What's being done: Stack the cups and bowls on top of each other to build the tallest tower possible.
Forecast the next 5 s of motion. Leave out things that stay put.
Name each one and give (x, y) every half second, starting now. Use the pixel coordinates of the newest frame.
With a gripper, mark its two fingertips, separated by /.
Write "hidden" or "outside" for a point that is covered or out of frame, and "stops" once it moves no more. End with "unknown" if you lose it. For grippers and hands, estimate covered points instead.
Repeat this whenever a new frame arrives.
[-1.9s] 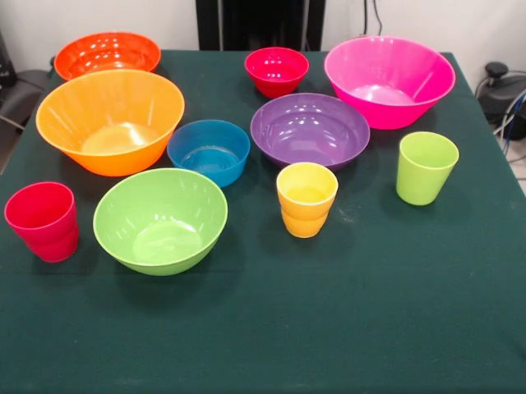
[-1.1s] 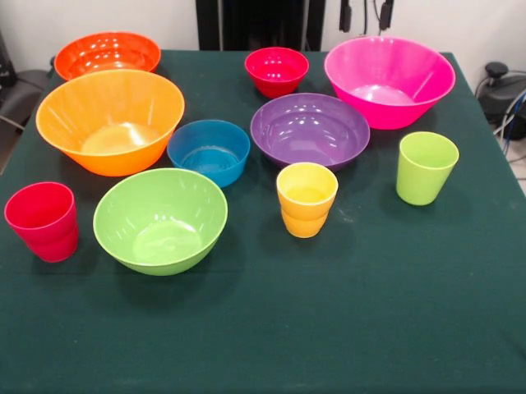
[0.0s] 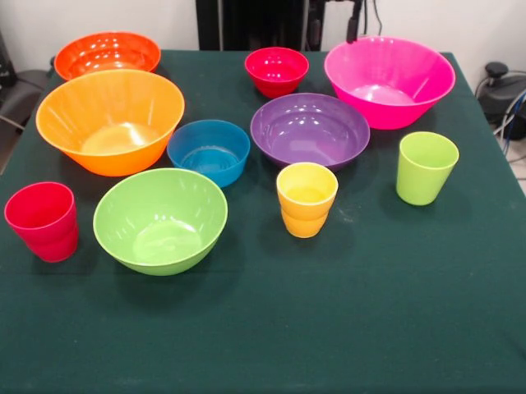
gripper: (351, 41)/(323, 42) (332, 47)/(304, 47) (333, 50)/(306, 51) (336, 53)/(308, 54) (333, 60)/(306, 61) (317, 76)/(289, 77) (295, 88)/(267, 88) (276, 96)/(249, 97) (275, 97)/(249, 99) (270, 98)/(244, 100) (264, 98)/(238, 99)

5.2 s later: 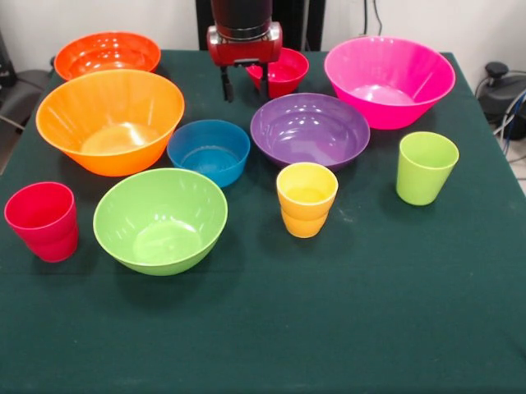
gripper: (263, 98)/(237, 99) (268, 109)/(241, 111) (275, 120)/(247, 123) (276, 127)/(247, 131) (267, 126)/(238, 131) (252, 129)/(223, 132) (233, 127)/(206, 128) (227, 122)/(201, 118) (223, 120)/(198, 114) (228, 112)/(204, 105) (234, 100)/(212, 93)

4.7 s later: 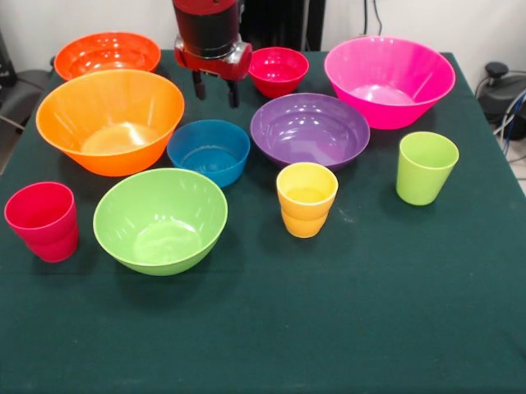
gripper: (230, 108)/(207, 101) (234, 98)/(212, 91) (235, 99)/(214, 91) (234, 104)/(214, 96) (229, 104)/(208, 97) (227, 93)/(205, 85) (222, 100)/(199, 92) (212, 116)/(189, 107) (215, 120)/(192, 111) (221, 123)/(199, 114) (214, 120)/(192, 111)

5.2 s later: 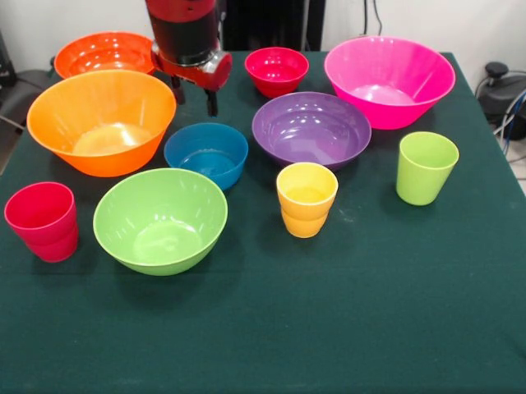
gripper: (209, 114)/(186, 104) (204, 103)/(181, 93) (207, 105)/(183, 95) (213, 110)/(190, 101) (219, 115)/(197, 106) (225, 126)/(203, 116) (236, 129)/(215, 118) (234, 130)/(213, 118) (240, 116)/(217, 106) (266, 113)/(240, 105) (284, 130)/(257, 123)

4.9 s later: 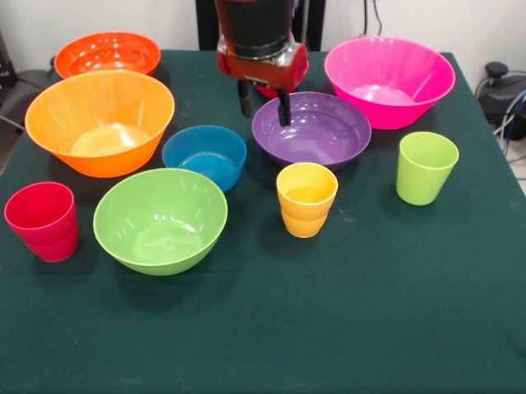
gripper: (283, 126)/(256, 119) (281, 157)/(254, 151) (262, 168)/(234, 162) (254, 163)/(227, 157) (253, 161)/(225, 155) (254, 164)/(227, 158) (256, 171)/(230, 166) (248, 172)/(223, 167) (243, 171)/(218, 166) stops

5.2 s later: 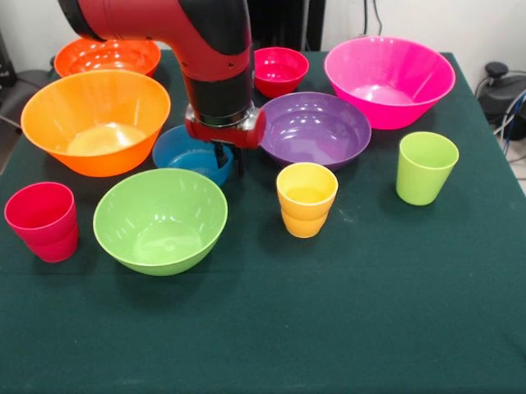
translucent blue bowl: (193, 156) (194, 157) (196, 154) (216, 124) (226, 96) (234, 77) (260, 74) (297, 72) (307, 78) (301, 90) (297, 98)
gripper: (238, 174)/(229, 172) (235, 178)/(233, 178) (239, 170)/(237, 170) (260, 132)/(260, 132) (269, 103)/(269, 103) (275, 86)/(275, 86) (305, 83)/(305, 83) (346, 81)/(346, 81) (352, 90)/(352, 90) (340, 102)/(340, 102) (335, 115)/(335, 115)

